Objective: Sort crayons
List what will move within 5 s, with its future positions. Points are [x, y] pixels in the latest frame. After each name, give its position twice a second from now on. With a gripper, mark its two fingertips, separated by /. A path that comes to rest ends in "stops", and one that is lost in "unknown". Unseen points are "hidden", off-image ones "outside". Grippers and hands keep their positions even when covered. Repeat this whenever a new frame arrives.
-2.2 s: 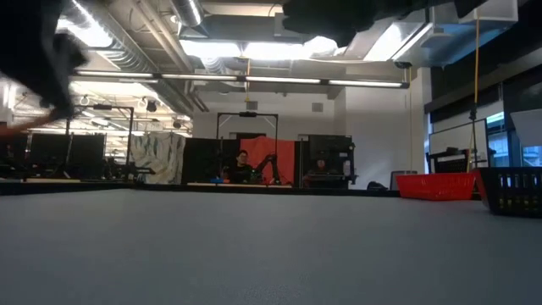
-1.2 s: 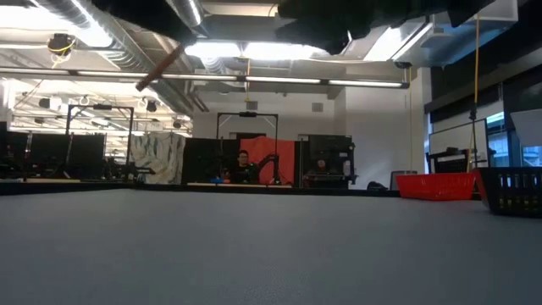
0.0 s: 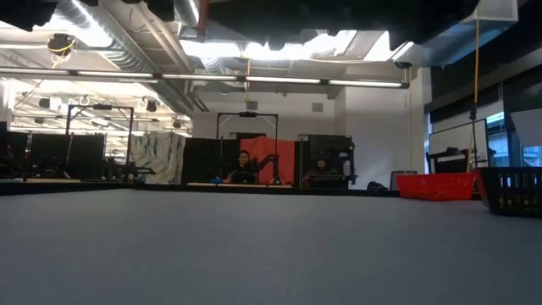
red-orange crayon: [203, 10] [201, 12] [218, 27] [313, 52] [380, 84] [406, 126] [428, 159] hidden hidden hidden hidden
robot's left gripper: outside outside outside [210, 25]/[208, 21] [210, 26]/[208, 22] [210, 26]/[208, 22] [210, 26]/[208, 22] [210, 26]/[208, 21] [211, 28]/[210, 24] [211, 28]/[209, 23] [212, 26]/[209, 19]
robot's right gripper: outside/[205, 10] [191, 3]/[192, 4] [206, 21]/[207, 23] [309, 48]/[309, 48] [382, 94]/[383, 93] [409, 134]/[411, 133] [426, 167]/[428, 166] [419, 176]/[424, 174] [400, 156]/[412, 151] [338, 90]/[348, 92] [295, 49]/[304, 56]

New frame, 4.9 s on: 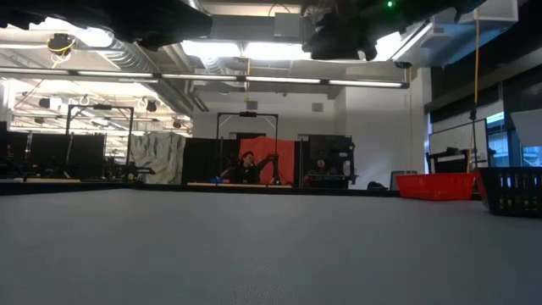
brown crayon: hidden hidden hidden hidden hidden hidden hidden hidden [65, 110] [159, 49] [227, 17]
robot's left gripper: [211, 28]/[209, 22] [208, 47]/[205, 41] [148, 73]/[138, 65] [68, 119]/[63, 117] [8, 169]/[0, 171] outside outside outside [83, 105]/[82, 105] [183, 18]/[183, 17] outside
robot's right gripper: [305, 51]/[313, 58] [272, 41]/[280, 49] [270, 15]/[275, 27] [270, 19]/[275, 31] [270, 20]/[275, 32] [272, 27]/[276, 38] [271, 27]/[276, 38] [273, 34]/[277, 44] [272, 32]/[278, 47] [277, 12]/[272, 34] outside/[250, 23]

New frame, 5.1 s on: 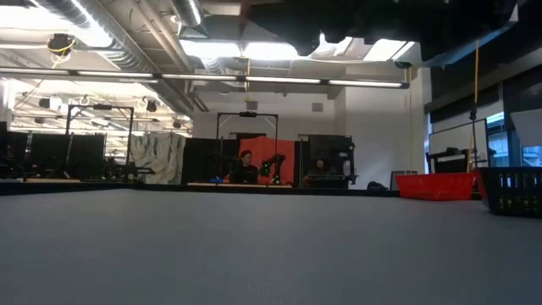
brown crayon: [245, 12] [256, 10] [257, 8] [263, 11] [270, 17] hidden hidden hidden hidden hidden hidden
robot's left gripper: outside outside outside outside outside outside outside outside outside [76, 35]/[26, 4] outside
robot's right gripper: outside/[246, 13] outside outside outside outside outside outside outside outside [402, 19]/[390, 39] [355, 69]/[347, 79]

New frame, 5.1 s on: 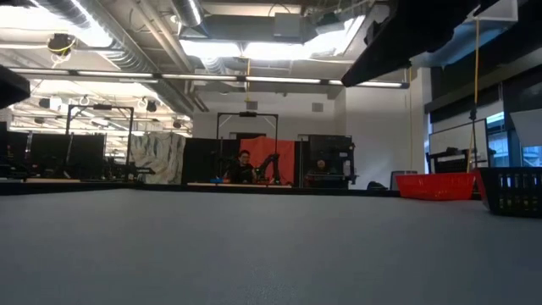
orange crayon: hidden hidden hidden hidden [125, 12] [156, 9] [208, 5] hidden hidden hidden hidden
robot's right gripper: [354, 74]/[346, 83] [356, 75]/[348, 85] [356, 82]/[348, 91] [355, 92]/[346, 99] [312, 39]/[308, 58] outside/[244, 11] outside outside outside outside outside

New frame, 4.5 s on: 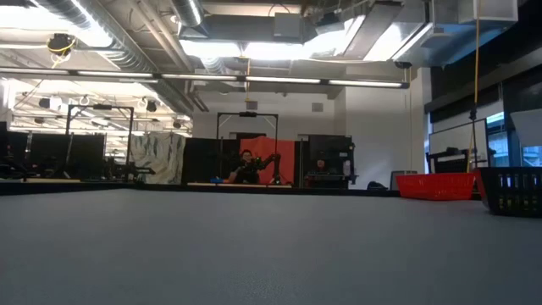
orange crayon: hidden hidden hidden hidden [455, 84] [424, 117] [413, 147] [415, 161] hidden hidden hidden
robot's left gripper: outside outside outside outside outside outside outside outside outside [130, 68]/[106, 55] outside
robot's right gripper: outside outside outside outside [453, 90]/[454, 90] [417, 123]/[419, 122] [407, 152]/[410, 152] [407, 163]/[411, 162] [396, 142]/[406, 138] [333, 76]/[341, 79] [296, 24]/[301, 33]

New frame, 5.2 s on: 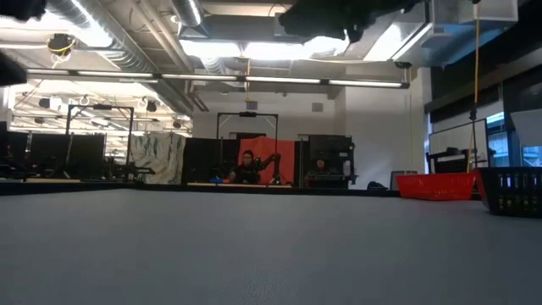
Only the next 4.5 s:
robot's right gripper: [282, 23]/[288, 32] [279, 19]/[283, 29] [279, 20]/[283, 29] [279, 22]/[283, 31] [275, 9]/[279, 23] outside/[274, 8] outside outside outside [305, 37]/[305, 38]

